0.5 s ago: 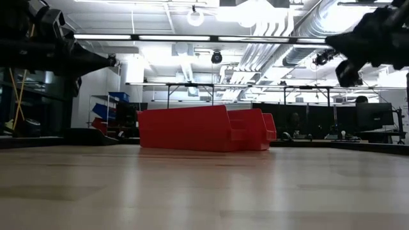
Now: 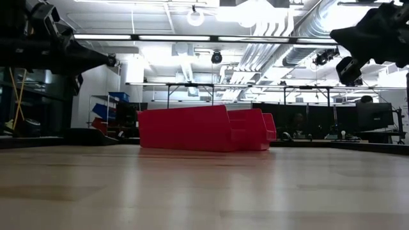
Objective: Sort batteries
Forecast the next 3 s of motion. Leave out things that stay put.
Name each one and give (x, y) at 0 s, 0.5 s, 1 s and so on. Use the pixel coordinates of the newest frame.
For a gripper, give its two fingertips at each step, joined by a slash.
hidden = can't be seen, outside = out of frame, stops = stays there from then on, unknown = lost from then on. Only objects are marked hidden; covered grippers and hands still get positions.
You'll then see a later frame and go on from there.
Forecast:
robot's right gripper: (331, 35)/(331, 35) (330, 52)/(330, 52) stops

